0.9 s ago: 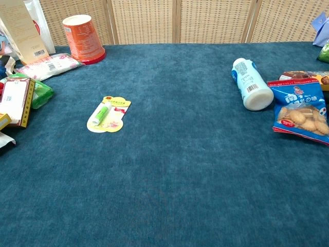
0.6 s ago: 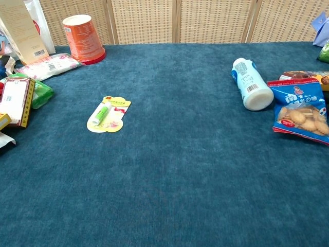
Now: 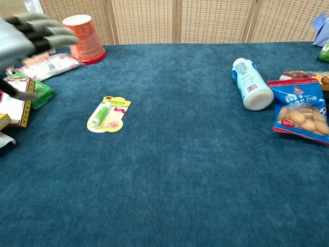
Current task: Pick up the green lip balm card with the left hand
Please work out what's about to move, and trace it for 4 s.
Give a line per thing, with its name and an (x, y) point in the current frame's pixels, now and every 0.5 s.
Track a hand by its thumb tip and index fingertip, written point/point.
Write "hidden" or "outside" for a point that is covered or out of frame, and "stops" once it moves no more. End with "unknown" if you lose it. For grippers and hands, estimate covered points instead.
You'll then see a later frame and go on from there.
green lip balm on yellow card: (109, 114) (109, 114) (112, 113) (132, 105) (132, 105) (132, 104) (135, 96) (135, 80) (134, 64)
left five-fingered robot hand: (36, 97)/(78, 40) (76, 112)/(126, 81) (89, 123)/(140, 93) (121, 120)/(167, 80) (115, 118)/(159, 79) (118, 120)/(158, 87) (125, 112)/(145, 87) (128, 97)/(136, 77) (127, 82)/(135, 61)

